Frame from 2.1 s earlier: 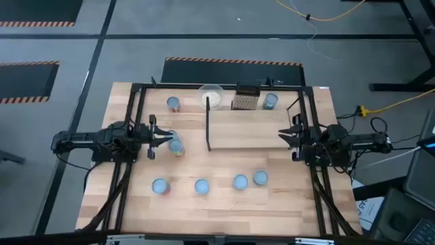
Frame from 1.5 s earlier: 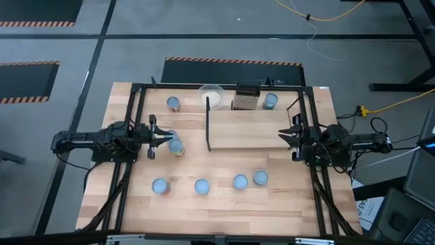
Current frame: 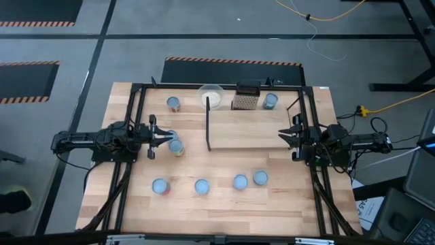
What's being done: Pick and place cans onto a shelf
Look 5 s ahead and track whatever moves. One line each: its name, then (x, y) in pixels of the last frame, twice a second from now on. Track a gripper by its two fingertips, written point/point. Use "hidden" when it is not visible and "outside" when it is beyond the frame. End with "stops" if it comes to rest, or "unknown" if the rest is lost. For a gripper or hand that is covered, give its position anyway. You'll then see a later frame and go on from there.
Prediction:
robot's right gripper: (279, 135)/(279, 131) (279, 137)/(279, 133) (281, 134)/(280, 124) (287, 130)/(287, 119) (289, 107)/(295, 98) (290, 94)/(299, 85) (285, 87)/(294, 79) (274, 104)/(279, 96) (271, 110)/(273, 101) stops

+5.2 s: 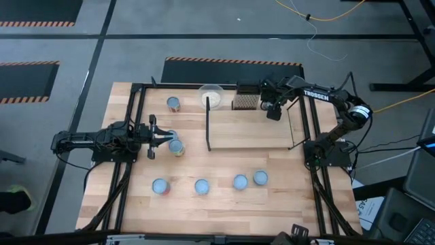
green-labelled can: (268, 102) (268, 101) (268, 101) (268, 101) (269, 100) hidden hidden hidden (274, 119) stops
robot's right gripper: (273, 110)/(275, 102) (274, 107)/(275, 103) (274, 107)/(275, 104) (274, 106)/(274, 105) (275, 106)/(275, 106) (280, 104)/(280, 104) (284, 105)/(284, 105) (279, 115)/(279, 115) (277, 119)/(277, 119) stops

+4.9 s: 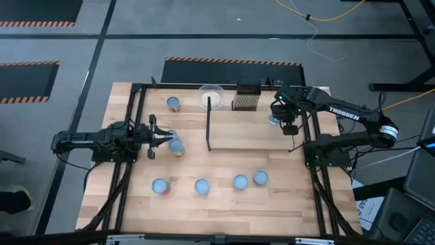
robot's right gripper: (280, 120)/(280, 119) (280, 120)/(279, 118) (280, 121)/(279, 117) (279, 122)/(279, 116) (277, 116)/(276, 110) (269, 137)/(266, 131) (278, 168)/(271, 164) (271, 186)/(264, 182) (256, 189)/(250, 185) (250, 186)/(245, 182) (242, 181)/(241, 180)

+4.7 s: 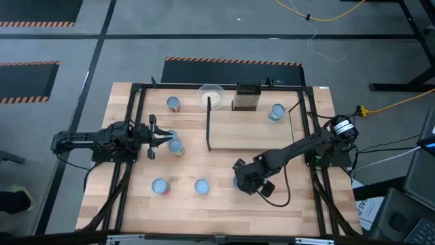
can with blue-grey lid: (240, 182) (238, 173) hidden hidden hidden (242, 167) stops
robot's right gripper: (248, 186)/(245, 183) (237, 176)/(237, 176) (238, 173)/(238, 172) (240, 172)/(240, 172) (239, 174)/(240, 171) (246, 173)/(245, 169) (253, 177)/(251, 173) (249, 178)/(247, 174) (248, 173)/(246, 170) stops

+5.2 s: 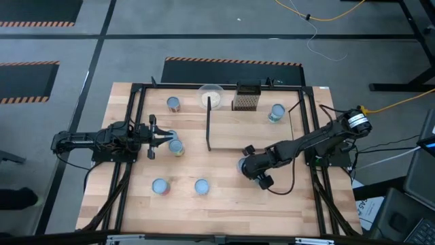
can with blue-grey lid: (244, 166) (252, 160) (277, 135) stops
robot's right gripper: (247, 172)/(247, 172) (256, 165)/(256, 165) (278, 140)/(278, 140) (279, 140)/(279, 139) (279, 137)/(279, 136) (278, 137)/(278, 137) (277, 137)/(277, 137) (277, 138)/(277, 137) (277, 139)/(277, 136) (275, 137)/(275, 135) (276, 143)/(276, 141)

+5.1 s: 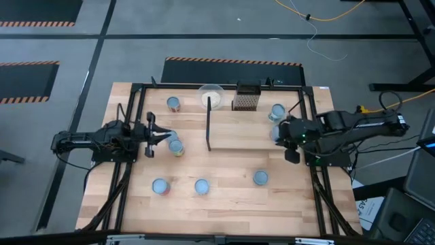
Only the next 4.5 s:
can with blue-grey lid: (202, 187) (202, 187) (202, 187) (202, 187) (202, 187) (202, 187) (202, 187) (202, 187) (203, 187) (213, 176)
robot's left gripper: (171, 131)/(171, 134) (164, 123)/(163, 128) (171, 130)/(169, 137) (190, 142)/(189, 149) (211, 162)/(211, 169) (197, 175)/(199, 180) (191, 178)/(195, 182) (195, 180)/(198, 184) (199, 179)/(200, 180) (213, 167)/(213, 167)

